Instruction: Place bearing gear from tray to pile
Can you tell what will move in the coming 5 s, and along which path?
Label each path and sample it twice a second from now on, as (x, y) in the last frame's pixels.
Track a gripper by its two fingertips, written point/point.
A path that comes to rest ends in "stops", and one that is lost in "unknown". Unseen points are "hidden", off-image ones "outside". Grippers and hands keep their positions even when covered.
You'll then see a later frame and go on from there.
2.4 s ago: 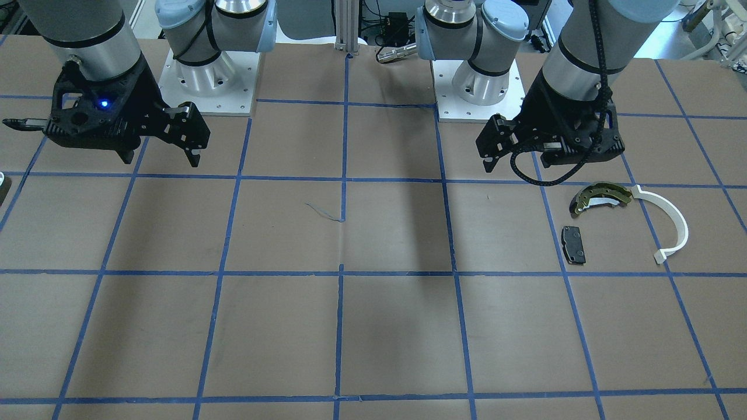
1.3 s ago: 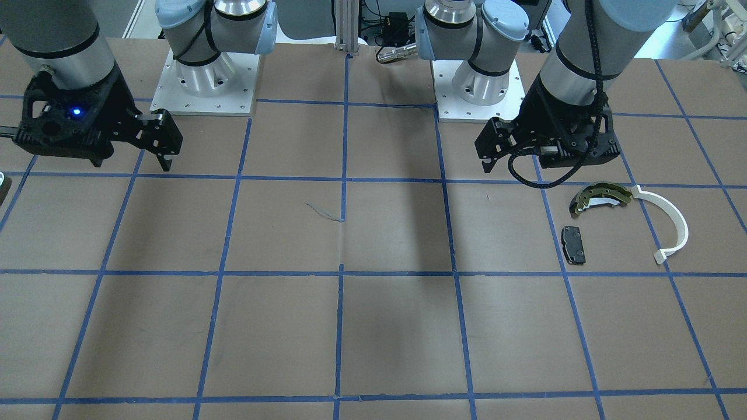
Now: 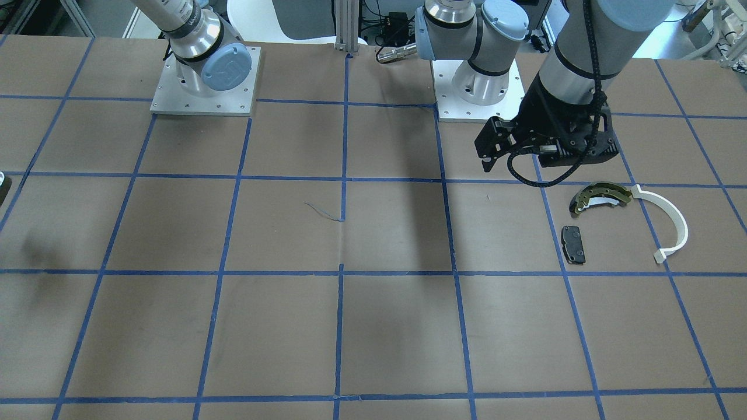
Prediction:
robot's left gripper: (538, 166)/(487, 170) (538, 166)/(487, 170) (538, 166)/(487, 170) (538, 166)/(486, 170) (538, 166)/(487, 170) (538, 166)/(487, 170) (538, 165)/(487, 169) (539, 165)/(487, 169) (542, 168)/(491, 173) (543, 169)/(491, 174) (548, 180)/(497, 186)
robot's right gripper: outside outside outside outside outside outside (91, 244)/(78, 243) (259, 237)/(248, 234) (349, 232)/(339, 230) (360, 239)/(349, 238) (362, 246)/(330, 240)

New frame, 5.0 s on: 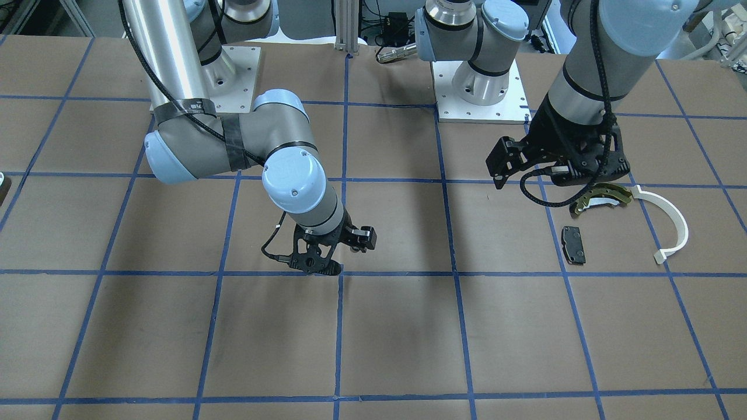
robot's left gripper: (548, 180)/(497, 186) (512, 202)/(462, 209) (433, 241)/(387, 248) (390, 255)/(347, 259) (373, 252)/(332, 255) (374, 243)/(343, 244) (370, 243)/(348, 244) (369, 246)/(347, 247) (363, 245)/(353, 246) (383, 249)/(372, 250) (476, 249)/(464, 250)
robot's right gripper: (362, 246)/(329, 240) (291, 247)/(244, 240) (123, 211)/(65, 213) outside outside outside outside outside outside outside outside

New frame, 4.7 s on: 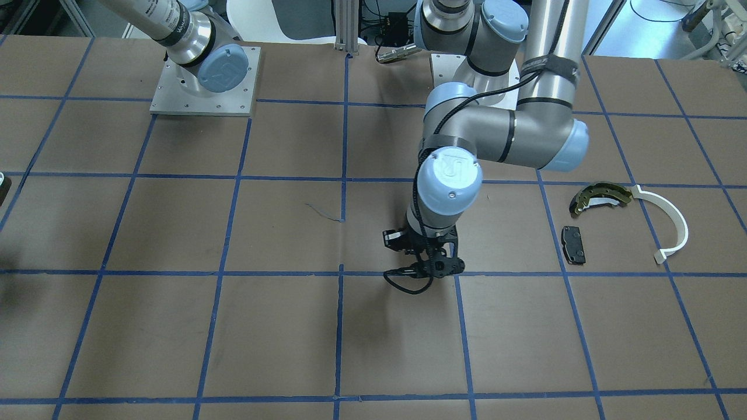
robot's left gripper: (419, 250)/(408, 251) (534, 242)/(523, 242) (617, 220)/(606, 220) (614, 231)/(603, 230) (612, 230)/(602, 230) (608, 236)/(598, 235) (604, 237)/(593, 237) (629, 243)/(590, 241) (604, 252)/(560, 252) (492, 257)/(447, 257) (415, 255)/(371, 255)
robot's right gripper: outside outside (82, 263)/(69, 267) (230, 256)/(217, 256) (319, 238)/(308, 236) (342, 246)/(331, 245) (347, 251)/(334, 249) (360, 256)/(316, 254) (294, 225)/(235, 224) (215, 154)/(161, 154) (203, 171)/(138, 172)

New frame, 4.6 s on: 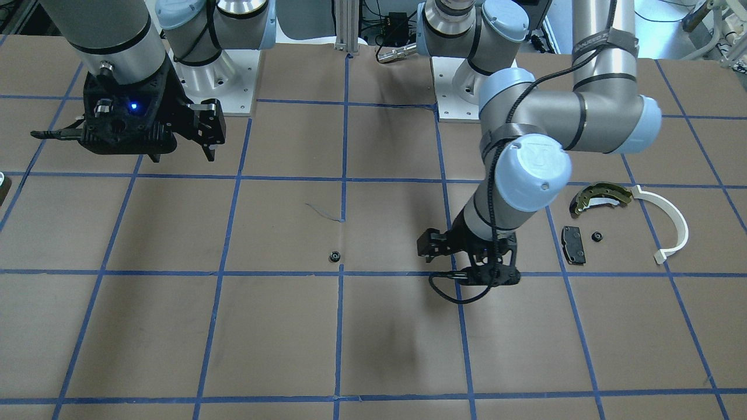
robot's left gripper: (474, 258)/(428, 258) (406, 254)/(362, 253) (369, 257)/(327, 254) (353, 259)/(318, 257) (343, 258)/(322, 257) (338, 258)/(328, 257) (379, 269)/(368, 270) (509, 278)/(497, 279) (595, 261)/(583, 262) (644, 245)/(634, 245) (638, 244)/(629, 244)
robot's right gripper: (210, 157)/(159, 157) (203, 169)/(137, 170) (207, 159)/(145, 156) stops

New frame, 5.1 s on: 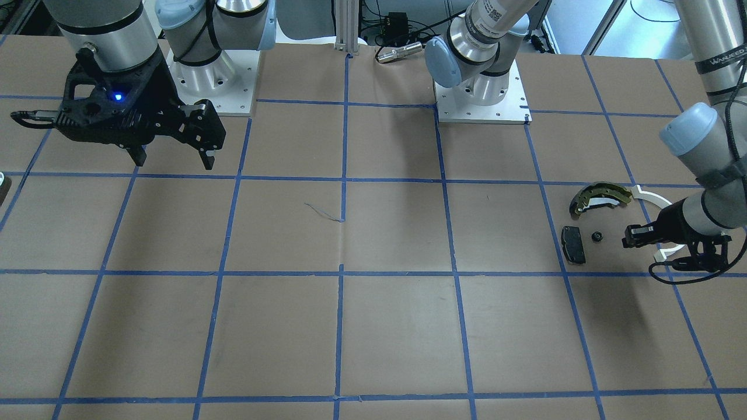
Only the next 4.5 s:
robot's left gripper: (633, 244)/(623, 245) (621, 238)/(612, 238) (616, 236)/(608, 236) (612, 236)/(603, 237) (613, 240)/(604, 240) (627, 240)/(600, 240) (649, 237)/(609, 238) (640, 214)/(594, 218) (579, 184)/(525, 183) (530, 169)/(474, 162)

